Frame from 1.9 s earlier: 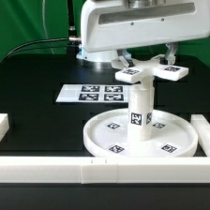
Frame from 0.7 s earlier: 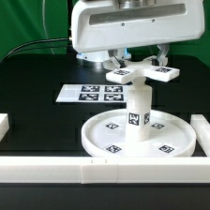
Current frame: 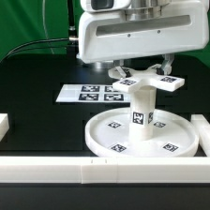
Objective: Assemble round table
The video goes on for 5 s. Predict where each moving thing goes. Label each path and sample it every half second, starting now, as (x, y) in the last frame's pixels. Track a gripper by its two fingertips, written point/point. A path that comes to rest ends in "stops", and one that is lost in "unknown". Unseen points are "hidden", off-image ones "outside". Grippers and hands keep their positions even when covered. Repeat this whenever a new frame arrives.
gripper: (131, 83)/(157, 80) (130, 84)/(157, 80) (130, 84)/(157, 80) (132, 82)/(157, 83) (137, 81)/(151, 84) (142, 80)/(145, 85) (142, 78)/(145, 86) (143, 62)/(148, 67) (137, 66)/(157, 68) (131, 69)/(164, 65) (127, 69)/(168, 63)

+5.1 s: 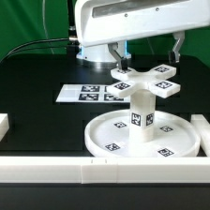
gripper: (128, 69)/(169, 62) (128, 70)/(166, 62) (131, 73)/(159, 65) (135, 75)/(150, 66) (140, 76)/(144, 67) (139, 82)/(141, 72) (141, 85)/(142, 75) (140, 89)/(142, 79) (139, 88)/(142, 80) (132, 88)/(147, 80) (129, 86)/(154, 82)

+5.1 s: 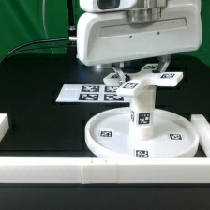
gripper: (129, 86)/(155, 82) (127, 84)/(155, 83) (130, 82)/(153, 84) (135, 80)/(150, 86) (137, 80)/(148, 86) (138, 66)/(156, 73) (135, 69)/(161, 74) (131, 70)/(168, 70) (129, 73)/(168, 68) (128, 77)/(164, 69) (124, 80)/(161, 72)

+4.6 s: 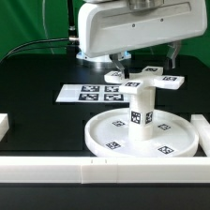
gripper: (128, 77)/(165, 69) (123, 81)/(160, 73) (123, 83)/(160, 75) (130, 81)/(155, 77) (131, 80)/(156, 79) (135, 78)/(154, 80) (137, 78)/(152, 81) (142, 77)/(144, 82) (150, 78)/(141, 81) (153, 77)/(138, 81) (157, 66)/(138, 71)

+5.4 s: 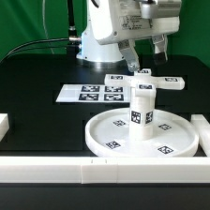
gripper: (158, 64)/(140, 69) (153, 63)/(161, 65) (146, 66)/(168, 64) (139, 66)/(178, 62) (138, 68)/(179, 63) (138, 69)/(173, 62) (139, 71)/(168, 63) (133, 71)/(162, 63) (137, 75)/(165, 65) (130, 79)/(159, 69) (127, 86)/(156, 75)

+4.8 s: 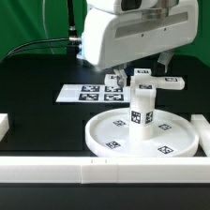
gripper: (128, 84)/(157, 74) (127, 86)/(156, 76) (138, 79)/(141, 78) (140, 79)/(140, 79) (137, 77)/(146, 73) (130, 81)/(154, 70) (131, 81)/(155, 70) (135, 82)/(155, 70) (135, 86)/(154, 74) (139, 82)/(150, 75) (143, 78)/(143, 78)

